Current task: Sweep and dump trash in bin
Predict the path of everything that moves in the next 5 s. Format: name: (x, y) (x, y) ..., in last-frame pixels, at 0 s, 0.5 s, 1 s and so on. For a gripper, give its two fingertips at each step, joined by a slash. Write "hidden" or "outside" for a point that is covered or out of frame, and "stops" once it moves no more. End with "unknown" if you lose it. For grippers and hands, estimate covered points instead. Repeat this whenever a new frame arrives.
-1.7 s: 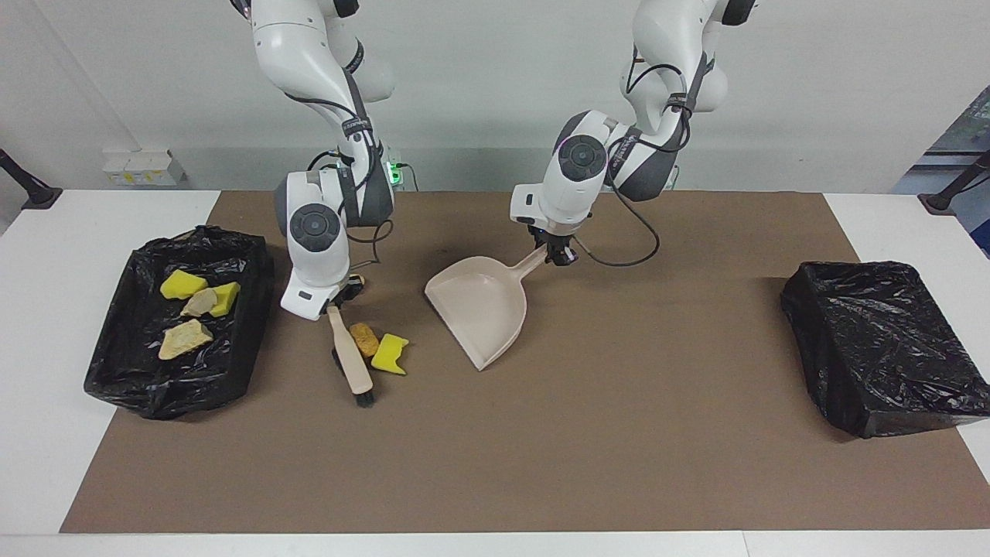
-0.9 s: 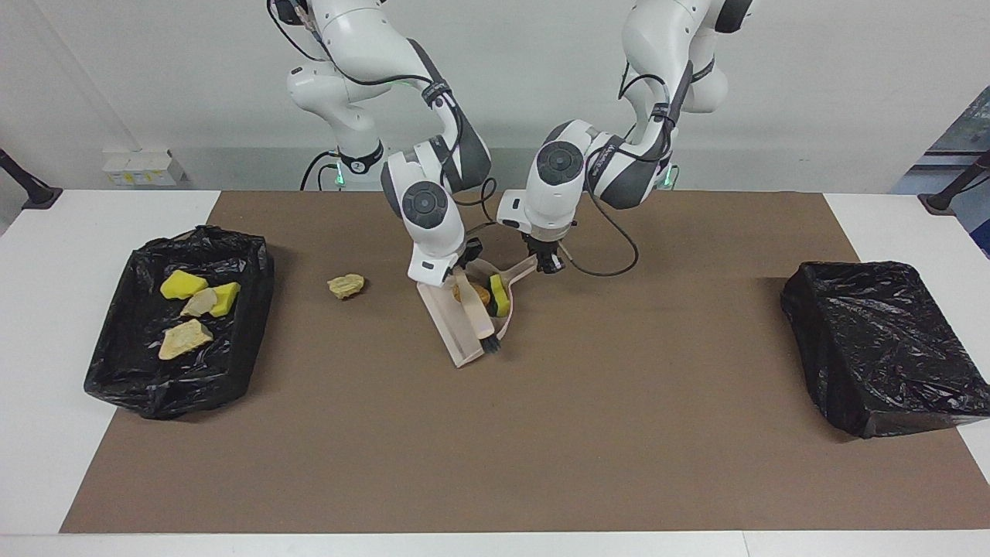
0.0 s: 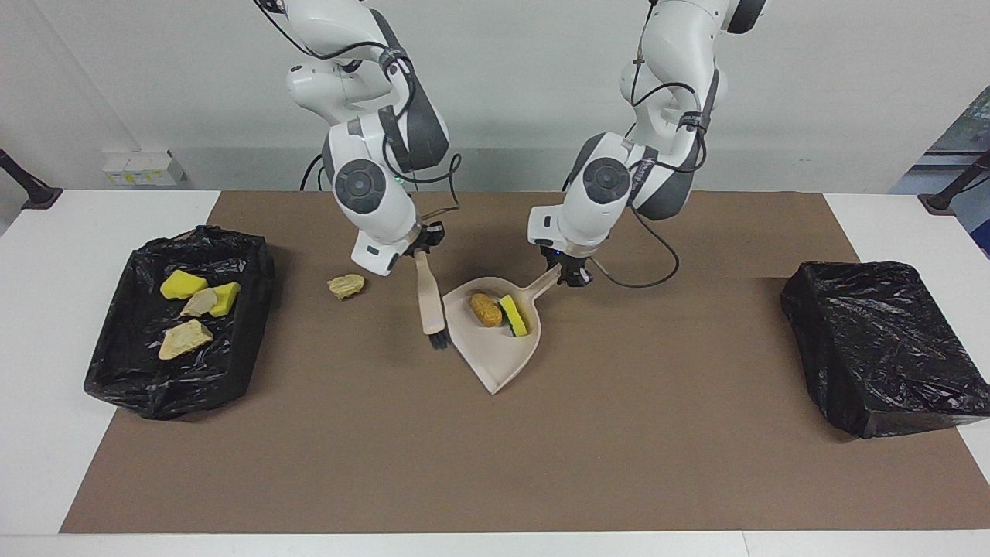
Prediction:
beige hand brush: (428, 296) (334, 269) (316, 263) (349, 271) (391, 272) (416, 272) (444, 272) (435, 273) (378, 274) (368, 271) (458, 257)
beige dustpan: (495, 328) (495, 327) (496, 325) (494, 320) (485, 309) (476, 298) (483, 289) (498, 287) (539, 285) (584, 289) (717, 315)
brown bread roll: (486, 309) (491, 311) (492, 308) (491, 302) (482, 291) (472, 281) (489, 272) (504, 270) (540, 267) (582, 270) (707, 293)
yellow-green sponge: (512, 314) (517, 317) (517, 316) (514, 311) (504, 302) (493, 291) (505, 289) (521, 290) (563, 287) (608, 291) (743, 309)
small pale croissant: (346, 286) (346, 286) (346, 286) (372, 285) (415, 287) (440, 290) (472, 295) (491, 295) (528, 294) (572, 299) (708, 325)
robot's left gripper: (561, 276)/(571, 287) (559, 275)/(568, 286) (561, 275)/(569, 287) (562, 275)/(569, 287) (556, 271)/(562, 283) (543, 263)/(546, 276) (556, 275)/(556, 288) (576, 273)/(576, 286) (636, 270)/(639, 285) (718, 266)/(724, 282) (812, 277)/(823, 292)
robot's right gripper: (365, 247)/(378, 244) (325, 221)/(337, 220) (319, 218)/(330, 218) (352, 231)/(363, 231) (402, 234)/(412, 235) (436, 234)/(446, 235) (462, 228)/(472, 228) (446, 228)/(457, 228) (374, 223)/(386, 224) (381, 227)/(393, 228) (470, 211)/(481, 210)

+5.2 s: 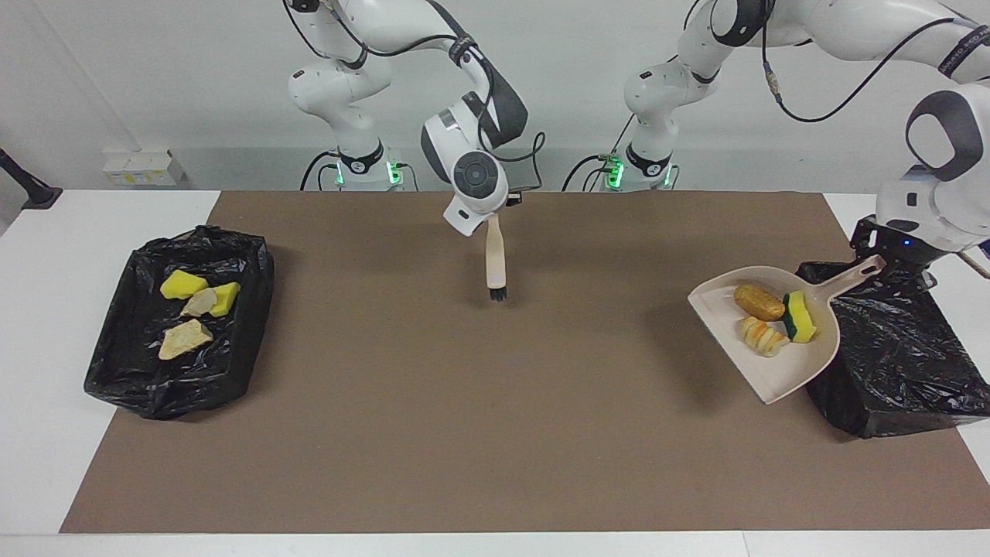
beige hand brush: (495, 251) (494, 226) (490, 224) stops
beige dustpan: (770, 325) (840, 314) (871, 294) (901, 291) (925, 296) (949, 288) (973, 273) (973, 268) (870, 269) (753, 305) (664, 330)
brown bread roll: (758, 302) (823, 290) (853, 271) (881, 268) (874, 271) (855, 277) (845, 283) (845, 283) hidden (845, 283) (845, 283)
yellow-green sponge: (798, 316) (863, 301) (891, 282) (919, 280) (913, 285) (891, 294) (878, 301) (877, 302) hidden (877, 302) (877, 302)
small pale croissant: (763, 336) (828, 324) (853, 303) (879, 299) (879, 304) (855, 313) (841, 318) (840, 319) hidden (840, 319) (840, 319)
robot's left gripper: (853, 268)/(866, 282) (914, 244)/(930, 257) (948, 231)/(960, 245) outside outside outside outside outside (984, 199)/outside (838, 234)/(852, 248) (707, 248)/(723, 257)
robot's right gripper: (487, 206)/(498, 205) (482, 184)/(492, 183) (483, 188)/(493, 188) (483, 189)/(493, 188) (482, 189)/(493, 189) (482, 189)/(492, 189) (482, 189)/(492, 189) (480, 190)/(497, 190) (458, 205)/(496, 207) (371, 232)/(416, 235) (272, 239)/(320, 246)

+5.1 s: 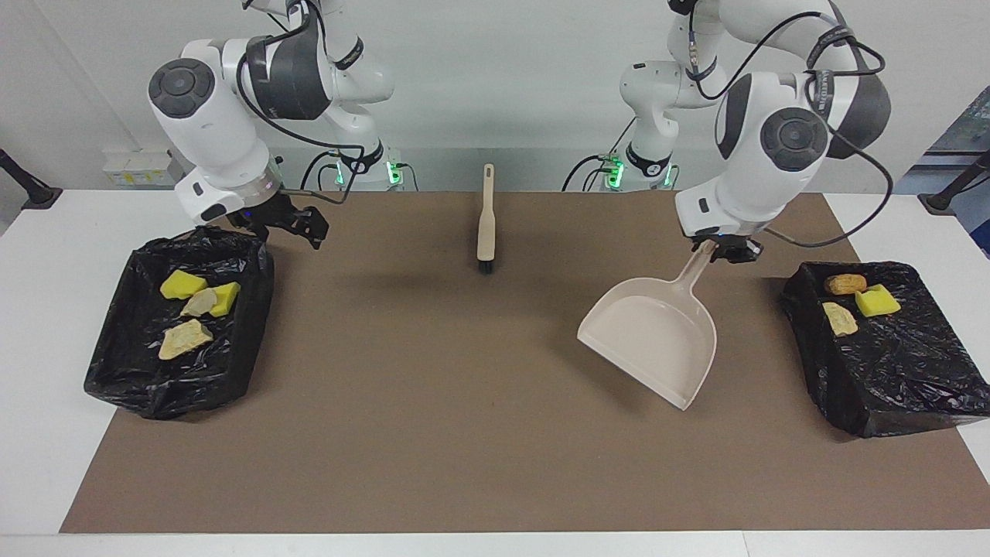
beige dustpan: (654, 333) (578, 354) (531, 363) (512, 361) (500, 355) stops
robot's left gripper: (694, 250)/(709, 259) (590, 270)/(606, 275) (515, 286)/(530, 288) (492, 278)/(512, 279) (552, 261)/(597, 263) (674, 247)/(723, 257) (725, 216)/(777, 224) (728, 201)/(781, 209) (721, 188)/(775, 197) (733, 189)/(786, 197) (733, 189)/(786, 197)
robot's right gripper: (266, 237)/(315, 245) (245, 236)/(293, 245) stops

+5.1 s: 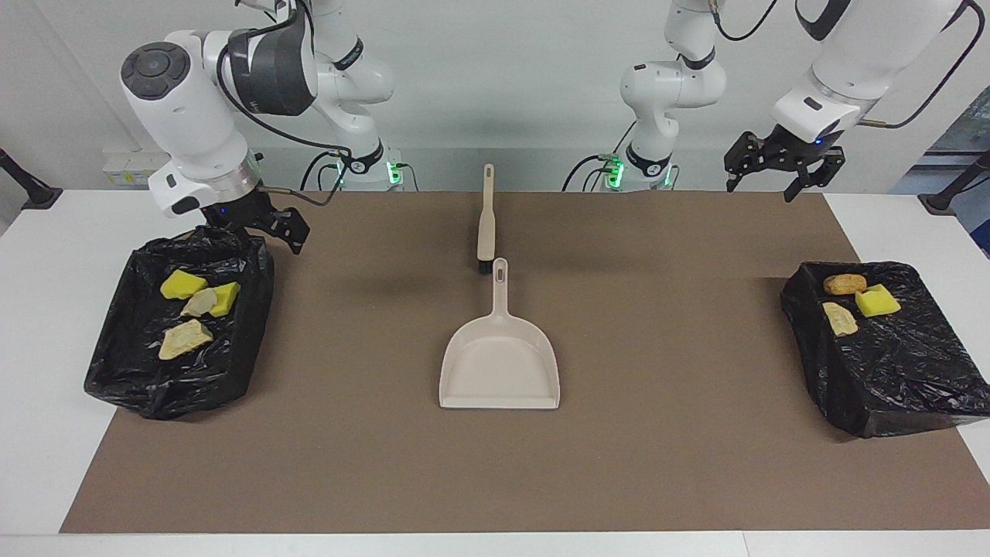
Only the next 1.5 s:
robot's right gripper: (247, 241)/(297, 250) (227, 230)/(279, 236) (213, 211)/(265, 216) (206, 220)/(260, 226)

